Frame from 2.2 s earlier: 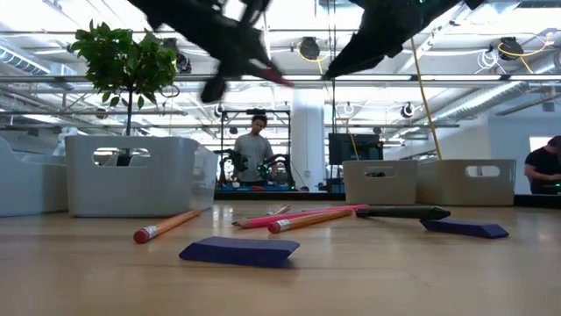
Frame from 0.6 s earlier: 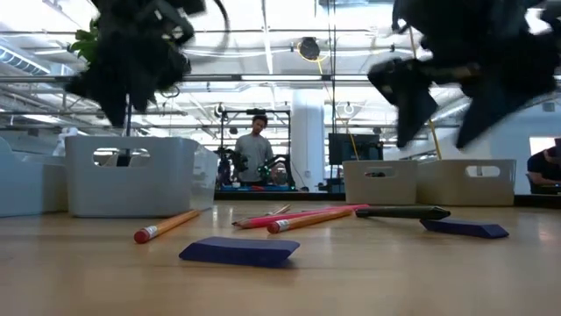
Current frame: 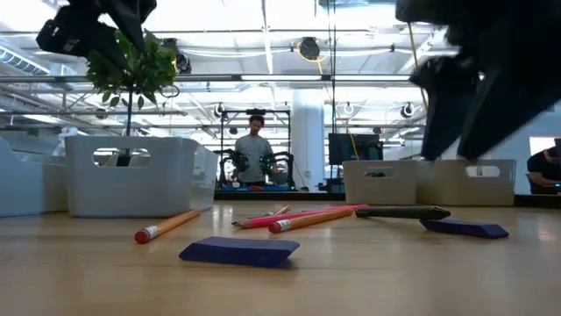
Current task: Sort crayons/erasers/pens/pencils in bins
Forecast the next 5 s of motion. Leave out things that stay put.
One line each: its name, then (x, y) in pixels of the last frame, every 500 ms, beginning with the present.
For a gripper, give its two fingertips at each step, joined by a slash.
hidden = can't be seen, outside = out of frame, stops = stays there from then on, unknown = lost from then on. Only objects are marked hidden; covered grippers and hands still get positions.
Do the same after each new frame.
blue eraser: (464, 228) (462, 227) (485, 217) (522, 203) hidden hidden hidden hidden (202, 124) hidden hidden
black pen: (403, 212) (403, 211) (412, 209) (423, 213) (420, 224) stops
robot's left gripper: (127, 69)/(141, 51) (103, 56)/(115, 34) (141, 4)/outside outside outside outside outside (271, 3)/outside (179, 125)/(181, 125) (190, 171)/(190, 172) (189, 177)/(188, 184)
robot's right gripper: (457, 162)/(427, 160) (460, 232)/(467, 224) (478, 239)/(481, 236) (549, 145)/(544, 151) outside outside outside outside/(278, 2) outside/(296, 30) outside/(299, 27) outside/(303, 25)

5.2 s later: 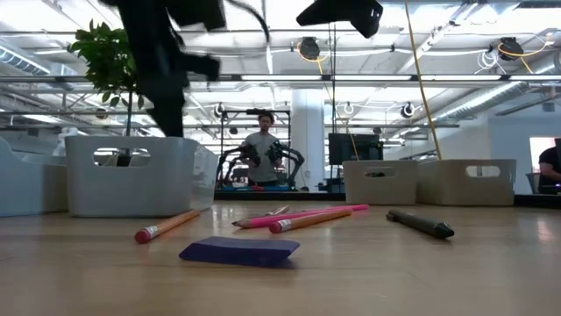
blue eraser: (239, 251) (239, 251) (239, 251) (239, 251) (242, 250) (276, 101) (261, 36) (232, 30) (231, 32) (231, 25) hidden
robot's left gripper: (183, 148)/(183, 151) (177, 42)/(180, 28) (167, 22)/(169, 4) (176, 18)/outside outside outside (205, 38)/(214, 11) (223, 39)/(232, 12) (242, 43)/(250, 15) (245, 32)/(249, 14) (250, 32)/(250, 29)
robot's right gripper: outside/(301, 23) outside/(241, 14) (260, 186)/(259, 182) (274, 284)/(275, 262) (300, 295)/(298, 286) (301, 107)/(298, 109) (272, 35)/(271, 38) (238, 29)/(240, 32) (237, 30)/(239, 33) (236, 21)/(238, 25) outside

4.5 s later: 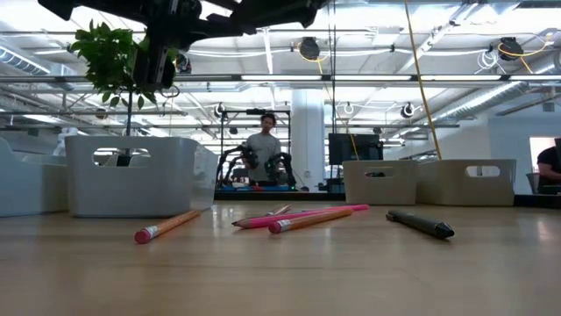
black pen: (420, 224) (420, 224) (420, 224) (420, 224) (420, 224) (420, 224) (420, 215) (419, 192) (418, 169) (398, 148) (349, 128)
robot's left gripper: (245, 32)/(249, 14) (250, 32)/(250, 29) (137, 127)/(139, 126) (132, 181)/(135, 180) (128, 188)/(147, 182) (188, 61)/(200, 36) outside (205, 4)/outside (215, 7)/outside (225, 2)/outside (225, 4)/outside
robot's right gripper: (236, 21)/(238, 25) outside outside outside/(324, 17) (347, 16)/(342, 44) (382, 0)/(360, 37) (479, 123)/(408, 131) (441, 224)/(404, 222) (426, 222)/(422, 221) (391, 117)/(388, 116) (357, 122)/(355, 121)

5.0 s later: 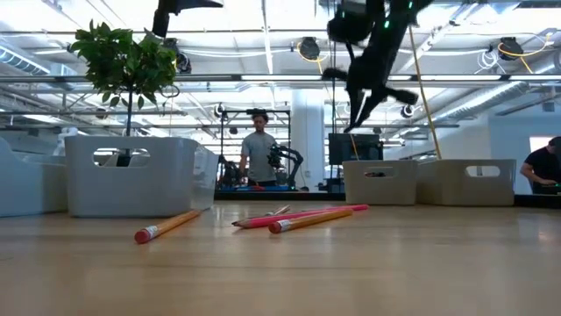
robot's left gripper: (225, 4)/outside (226, 23)/(232, 2) (226, 35)/(231, 16) (227, 34)/(231, 14) (229, 3)/outside outside outside outside (7, 230)/outside outside (50, 227)/(33, 231)
robot's right gripper: (357, 122)/(355, 121) (363, 158)/(361, 157) (369, 182)/(361, 178) (378, 136)/(367, 127) (383, 94)/(368, 94) (324, 43)/(305, 51) outside outside outside outside outside

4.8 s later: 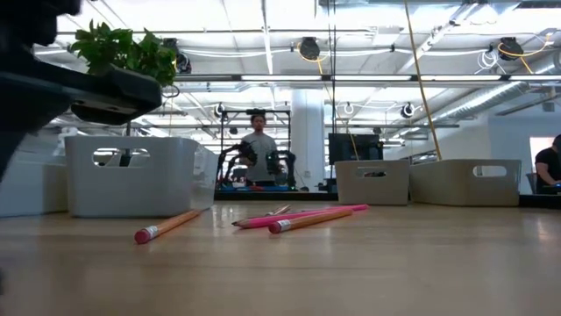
black pen: hidden (147, 13) (250, 3) (292, 3) (300, 4) (304, 9) (337, 79) (355, 117) hidden hidden hidden
robot's left gripper: outside (168, 32)/(162, 28) outside outside outside outside (247, 5)/outside (200, 8)/outside (196, 12)/outside (200, 12)/outside outside
robot's right gripper: outside outside outside outside outside outside (320, 40)/(322, 41) (352, 137)/(354, 137) (376, 180)/(383, 181) (314, 93)/(322, 99) (339, 104)/(331, 110)

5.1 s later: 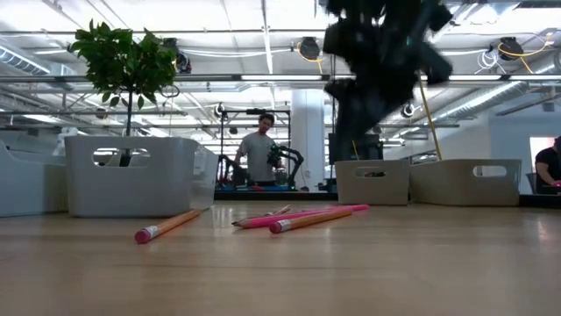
pink pencil: (321, 210) (321, 210) (321, 210) (321, 210) (323, 210) (328, 209) (336, 204) (350, 188) (346, 159) (336, 123) (303, 200)
robot's left gripper: outside outside outside outside outside outside outside outside (203, 54)/(223, 26) (270, 103)/(291, 74) (282, 105)/(301, 77)
robot's right gripper: (354, 137)/(340, 138) (357, 196)/(344, 194) (340, 204)/(331, 203) (314, 222)/(309, 222) (345, 250)/(340, 249) (346, 252)/(344, 251) (339, 232)/(337, 232) (330, 188)/(329, 188) (316, 140)/(315, 140) (312, 94)/(312, 94) (315, 100)/(315, 100)

